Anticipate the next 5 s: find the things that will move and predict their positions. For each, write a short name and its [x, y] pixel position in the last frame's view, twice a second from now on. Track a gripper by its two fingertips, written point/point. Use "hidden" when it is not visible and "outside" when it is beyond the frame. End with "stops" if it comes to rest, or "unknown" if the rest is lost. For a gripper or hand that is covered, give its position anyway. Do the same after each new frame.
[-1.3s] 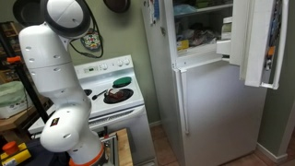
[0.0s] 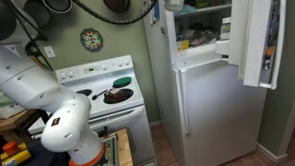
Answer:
clear plastic cup with red and green utensil: [174, 2] [171, 10] [171, 10] [147, 25] [127, 34] [124, 43] [123, 51] [122, 59] [120, 60] [116, 69] [121, 76]
gripper: outside/[167, 1] [172, 7]/[164, 10] [172, 7]/[164, 10] [148, 25]/[141, 26] [126, 35]/[119, 36] [127, 36]/[120, 37] [126, 50]/[119, 50] [121, 59]/[115, 58] [120, 60]/[114, 60] [116, 70]/[110, 70] [121, 76]/[116, 77]

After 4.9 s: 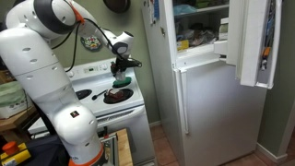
clear plastic cup with red and green utensil: [120, 75] [124, 79] [125, 80] [128, 82] stops
gripper: [119, 76]/[114, 77] [124, 77]/[119, 79] [124, 79]/[119, 80] [128, 81]/[124, 83] [128, 80]/[124, 83] [129, 82]/[125, 84] [130, 79]/[123, 83] [127, 78]/[120, 81] [123, 74]/[115, 76] [124, 73]/[114, 73] [125, 70]/[114, 71]

